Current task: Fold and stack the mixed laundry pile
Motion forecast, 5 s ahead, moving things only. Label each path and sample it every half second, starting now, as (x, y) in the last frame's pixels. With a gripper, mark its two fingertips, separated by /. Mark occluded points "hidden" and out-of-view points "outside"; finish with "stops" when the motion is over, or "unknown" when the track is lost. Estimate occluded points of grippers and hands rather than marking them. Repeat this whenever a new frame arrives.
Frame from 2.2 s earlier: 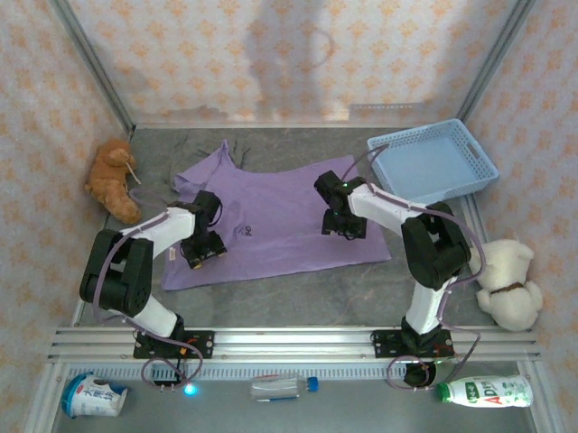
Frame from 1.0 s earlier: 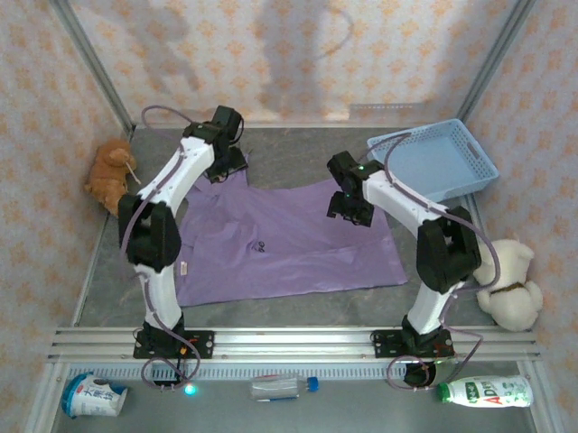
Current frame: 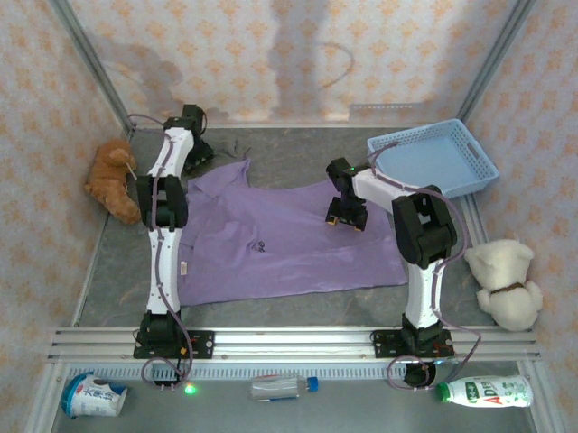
purple T-shirt: (286, 239) (285, 238) (285, 238) (285, 238) (285, 238) (285, 237) (285, 237) (285, 237) (288, 241) (291, 249) (292, 255)
folded grey garment: (206, 161) (183, 162) stops
robot's left gripper: (191, 170)/(202, 163) (167, 168)/(185, 156) (170, 148)/(191, 135) (185, 188)/(207, 176) (201, 199)/(219, 191) (211, 205)/(224, 198) (218, 187)/(218, 187) (214, 181)/(214, 181) (198, 194)/(198, 194) (184, 229)/(184, 229) (179, 237)/(195, 223)
robot's right gripper: (336, 224)/(355, 228) (329, 206)/(349, 212) (351, 166)/(369, 173) (351, 173)/(362, 177) (353, 174)/(353, 174) (352, 175)/(353, 175) (353, 174)/(353, 174) (357, 170)/(358, 170) (375, 184)/(375, 184) (382, 212)/(386, 213) (375, 212)/(389, 218)

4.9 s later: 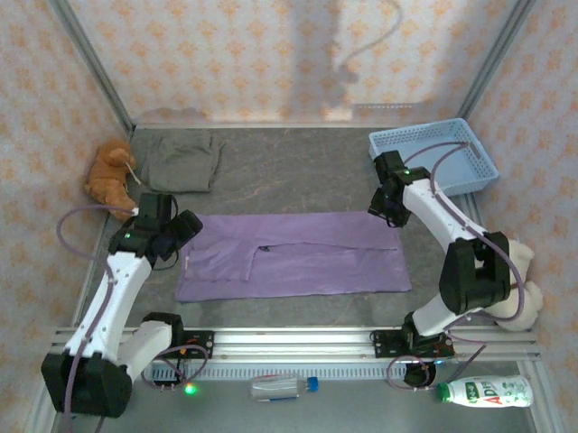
purple T-shirt: (292, 255) (292, 255) (291, 246) (289, 238) stops
robot's left gripper: (173, 243)/(193, 225) (195, 231)/(208, 219) (201, 226)/(212, 219) (195, 196)/(218, 185) (185, 237)/(201, 229) (183, 253)/(197, 245) (185, 251)/(195, 245) (183, 254)/(194, 247) (186, 253)/(194, 248) (184, 255)/(193, 249) (189, 260)/(196, 254)
robot's right gripper: (379, 213)/(394, 220) (351, 221)/(363, 225) (344, 211)/(356, 216) (323, 199)/(338, 203) (249, 250)/(264, 250) (233, 254)/(243, 254) (242, 252)/(242, 252) (246, 238)/(246, 238) (242, 237)/(242, 237) stops

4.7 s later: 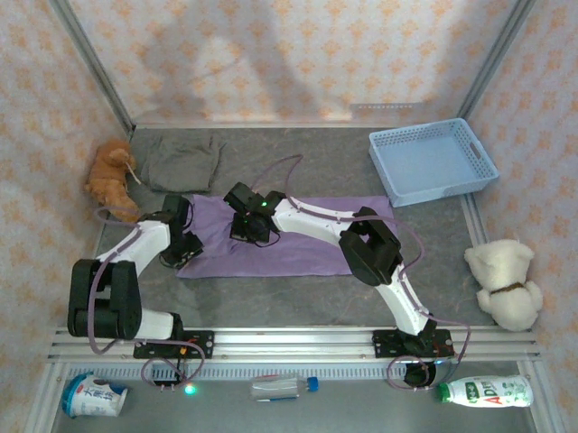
purple T-shirt: (289, 237) (289, 237) (289, 237) (288, 237) (287, 237) (287, 241) (287, 245) (298, 242) (315, 237) (329, 233) (328, 234)
robot's left gripper: (186, 261)/(195, 255) (189, 257)/(197, 252) (193, 250)/(193, 250) (188, 247)/(191, 246) (190, 248)/(190, 248) (180, 248)/(180, 248) (180, 260)/(189, 255) (197, 251)/(211, 242) (224, 257)/(238, 249) (279, 209)/(293, 204) (274, 175)/(290, 169)
robot's right gripper: (242, 237)/(242, 237) (241, 238)/(241, 238) (241, 239)/(242, 239) (240, 237)/(240, 238) (241, 238)/(241, 238) (244, 254)/(244, 254) (242, 265)/(257, 266) (286, 214)/(297, 216) (323, 217)/(334, 219) (352, 231)/(364, 235) (355, 228)/(373, 235)

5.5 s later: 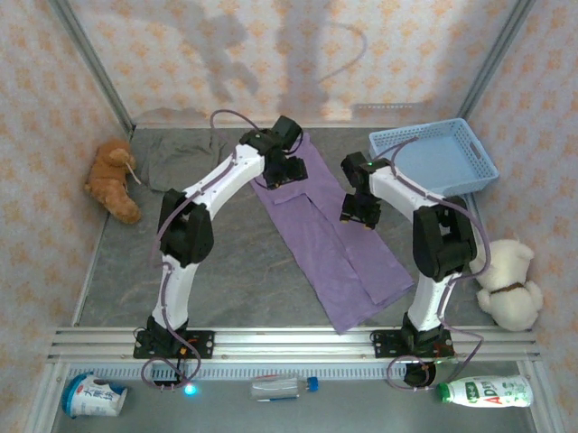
purple T-shirt: (328, 235) (326, 234) (314, 226) (307, 221) (307, 221) (307, 222) (307, 222) (306, 222) (305, 220) (306, 207) (307, 189)
robot's left gripper: (280, 183)/(299, 178) (282, 203)/(299, 198) (281, 179)/(298, 173) (276, 180)/(296, 175) (252, 210)/(274, 204) (243, 253)/(268, 245) (248, 290)/(267, 282) (255, 299)/(269, 295) (267, 296)/(267, 296) (281, 252)/(281, 252) (273, 204)/(273, 204)
robot's right gripper: (349, 222)/(364, 226) (348, 238)/(361, 243) (324, 240)/(337, 246) (321, 190)/(332, 197) (309, 188)/(319, 192) (325, 210)/(348, 219) (348, 277)/(368, 286) (338, 289)/(352, 295) (343, 291)/(344, 291) (343, 249)/(343, 249) (343, 207)/(344, 208)

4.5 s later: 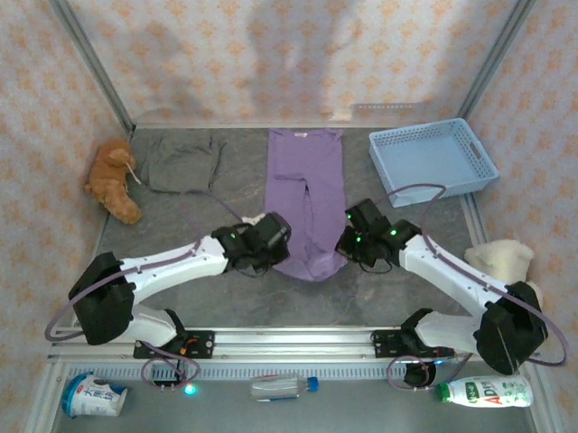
purple T-shirt: (306, 207) (307, 189) (308, 185) (308, 184) (306, 193) (301, 215) (299, 227) (298, 226) (297, 230) (294, 229) (293, 210)
robot's left gripper: (281, 253)/(281, 253) (273, 205)/(273, 205) (265, 185)/(282, 176) (280, 208)/(291, 204) (270, 229)/(280, 226) (260, 272)/(271, 269) (241, 275)/(259, 268) (251, 281)/(260, 278) (262, 277)/(262, 277) (256, 282)/(256, 282) (252, 216)/(252, 216)
robot's right gripper: (343, 250)/(343, 250) (344, 208)/(344, 208) (330, 170)/(342, 179) (331, 208)/(338, 212) (329, 219)/(342, 227) (329, 261)/(345, 268) (336, 269)/(353, 277) (337, 280)/(343, 283) (336, 278)/(337, 278) (340, 281)/(340, 281) (327, 212)/(327, 212)

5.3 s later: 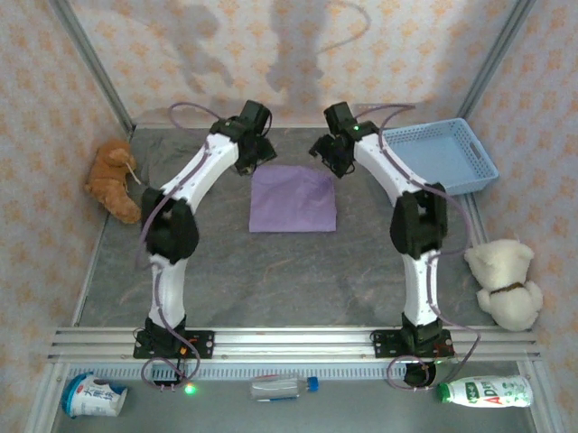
purple T-shirt: (293, 199) (293, 200) (293, 201) (294, 210) (298, 215) (298, 215) (296, 215) (294, 218) (290, 220) stops
robot's left gripper: (248, 167)/(266, 157) (247, 175)/(263, 167) (267, 214)/(275, 210) (267, 195)/(285, 191) (268, 206)/(281, 202) (279, 236)/(292, 234) (286, 223)/(298, 221) (281, 257)/(290, 257) (317, 254)/(339, 253) (259, 199)/(282, 196) (245, 211)/(267, 212)
robot's right gripper: (315, 157)/(331, 170) (314, 169)/(324, 175) (320, 189)/(324, 191) (314, 233)/(319, 235) (314, 206)/(318, 209) (319, 213)/(324, 216) (322, 205)/(327, 208) (333, 231)/(334, 232) (322, 194)/(329, 197) (341, 186)/(362, 196) (353, 209)/(379, 222)

